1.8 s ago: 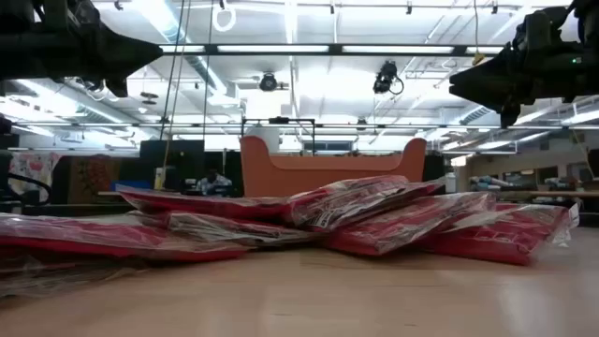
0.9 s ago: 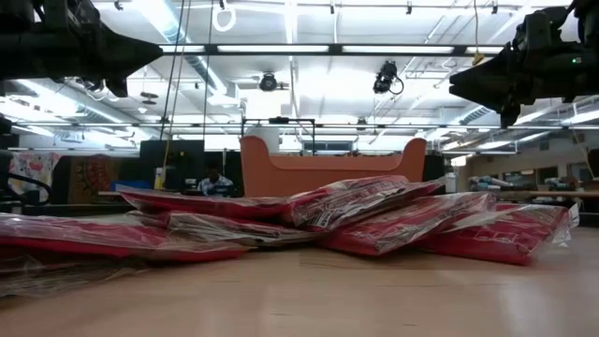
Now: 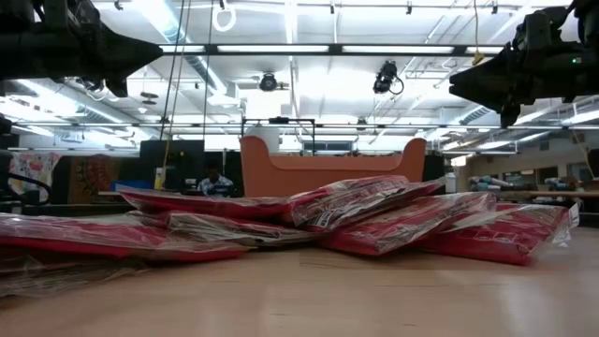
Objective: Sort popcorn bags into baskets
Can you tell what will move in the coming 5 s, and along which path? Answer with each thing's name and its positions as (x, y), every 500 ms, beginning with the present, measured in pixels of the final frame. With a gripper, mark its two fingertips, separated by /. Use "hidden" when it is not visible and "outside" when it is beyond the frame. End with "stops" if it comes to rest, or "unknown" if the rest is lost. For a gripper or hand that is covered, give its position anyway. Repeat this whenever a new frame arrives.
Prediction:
red popcorn bag: (343, 198) (343, 198) (343, 198) (343, 198) (343, 198) (343, 198) (343, 199) (344, 201) (338, 161) (323, 126) (315, 137)
red popcorn bag: (369, 205) (369, 205) (369, 205) (369, 205) (369, 205) (369, 205) (366, 206) (362, 207) (357, 206) stops
red popcorn bag: (208, 204) (208, 204) (208, 204) (208, 204) (208, 204) (208, 204) (211, 204) (216, 205) (221, 206) stops
robot's left gripper: (162, 53)/(161, 51) (162, 52)/(161, 51) (155, 22)/(154, 19) (149, 17)/(147, 14) stops
robot's right gripper: (449, 80)/(448, 89) (449, 80)/(448, 89) (449, 73)/(449, 80) (448, 12)/(443, 25) (393, 60)/(388, 66) (377, 119)/(366, 117) (348, 174)/(321, 158) (350, 203)/(345, 199) (336, 124)/(335, 124) (322, 16)/(322, 15) (304, 27)/(303, 27)

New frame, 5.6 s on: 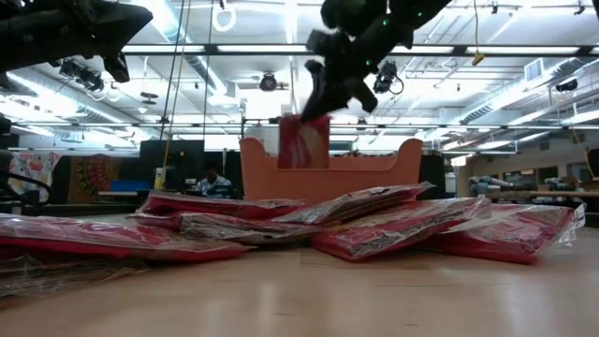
red popcorn bag: (304, 151) (341, 165) (360, 174) (367, 179) (367, 179) (369, 180) (371, 181) (372, 182) (373, 183) hidden hidden
orange plastic basket: (330, 184) (335, 185) (338, 186) (340, 186) (340, 186) (340, 186) (338, 186) (337, 186) (338, 186) (355, 186) (362, 185)
robot's right gripper: (300, 120)/(300, 120) (330, 139)/(327, 138) (381, 151)/(376, 148) (376, 152)/(372, 150) (364, 163)/(361, 161) (388, 164)/(386, 161) (388, 166)/(387, 166) (380, 175)/(379, 175) (366, 182)/(366, 182) (394, 187)/(394, 187) (393, 159)/(393, 159)

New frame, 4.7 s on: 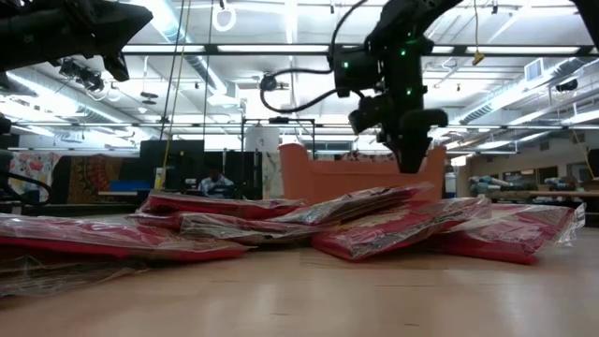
red popcorn bag: (354, 205) (354, 205) (354, 205) (349, 207) (344, 194) (359, 114) (390, 98) (408, 138) (410, 162) (404, 172) hidden
orange plastic basket: (361, 185) (363, 185) (364, 185) (365, 185) (365, 185) (365, 185) (365, 185) (379, 185) (390, 185) stops
robot's right gripper: (408, 185)/(408, 185) (367, 144)/(366, 144) (368, 160)/(343, 152) (371, 207)/(352, 193) (367, 181)/(365, 181) (369, 55)/(368, 55) (387, 38)/(387, 38) (398, 102)/(397, 102) (390, 134)/(389, 133) (368, 147)/(364, 144) (378, 133)/(374, 128)

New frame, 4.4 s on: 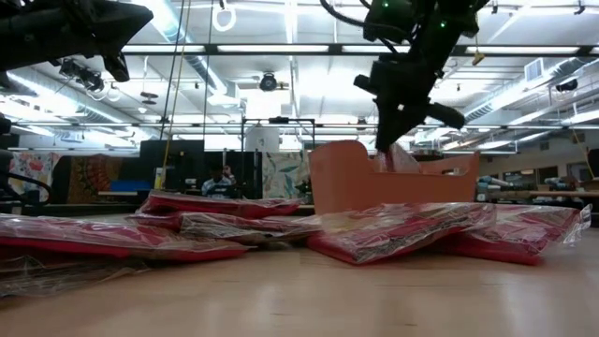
red popcorn bag: (223, 206) (223, 206) (223, 206) (223, 206) (223, 206) (223, 206) (223, 201) (224, 192) (226, 183) (244, 217) (244, 217)
orange plastic basket: (393, 185) (393, 185) (394, 185) (398, 185) (407, 184) (417, 184) stops
robot's right gripper: (378, 150)/(375, 148) (361, 123)/(356, 116) (431, 159)/(429, 157) (452, 188)/(452, 187) (397, 141)/(396, 140) (322, 149)/(314, 145) (215, 183)/(205, 165) (237, 224)/(231, 215) (252, 149)/(252, 149) (307, 76)/(307, 76) (295, 159)/(288, 154)

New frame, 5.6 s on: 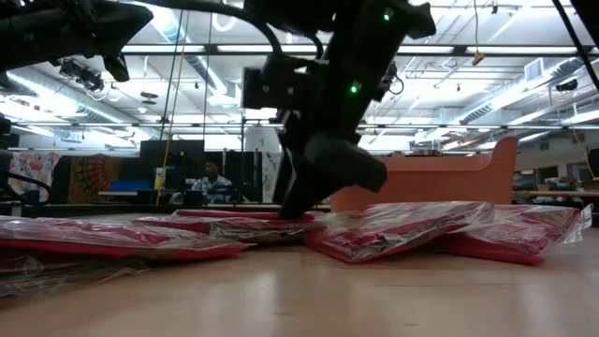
red popcorn bag: (244, 217) (240, 215) (272, 182) (342, 146) (342, 54) (384, 120) (406, 174) hidden hidden hidden hidden
red popcorn bag: (395, 231) (383, 229) stops
orange plastic basket: (420, 183) (420, 183) (420, 183) (420, 183) (420, 183) (420, 183) (420, 183) (420, 183) (406, 183) (382, 184) (378, 184)
robot's right gripper: (283, 221)/(278, 204) (286, 217)/(285, 215) (312, 148)/(312, 147) (365, 90)/(365, 89) (375, 15)/(374, 14) (421, 84)/(421, 84) (429, 161)/(429, 159) (409, 138)/(408, 137) (350, 186)/(352, 184) (290, 168)/(291, 166) (372, 171)/(371, 169)

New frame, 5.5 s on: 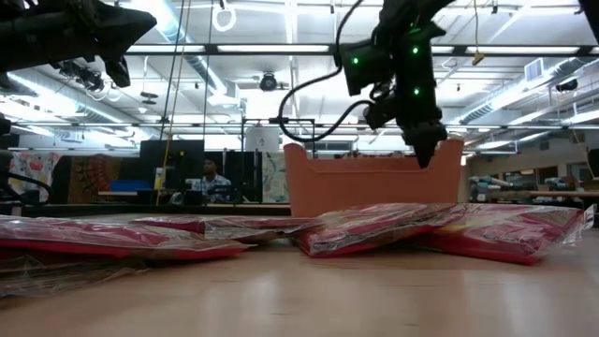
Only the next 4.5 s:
red popcorn bag: (381, 228) (381, 228) (381, 228) (381, 228) (381, 228) (381, 228) (381, 228) (351, 201) (353, 137) (363, 64)
red popcorn bag: (494, 232) (494, 232) (494, 232) (494, 232) (494, 232) (494, 232) (494, 232) (479, 233) (474, 234) (472, 235)
red popcorn bag: (231, 228) (231, 228) (231, 228) (231, 228) (231, 228) (231, 228) (231, 228) (226, 221) (216, 223) (206, 227)
robot's right gripper: (424, 168)/(423, 164) (418, 171)/(417, 167) (397, 160)/(395, 157) (385, 113)/(379, 112) (462, 131)/(410, 120) (457, 178)/(397, 150) (433, 243)/(387, 200) (400, 211)/(398, 209) (370, 32)/(369, 31) (375, 16)/(375, 15)

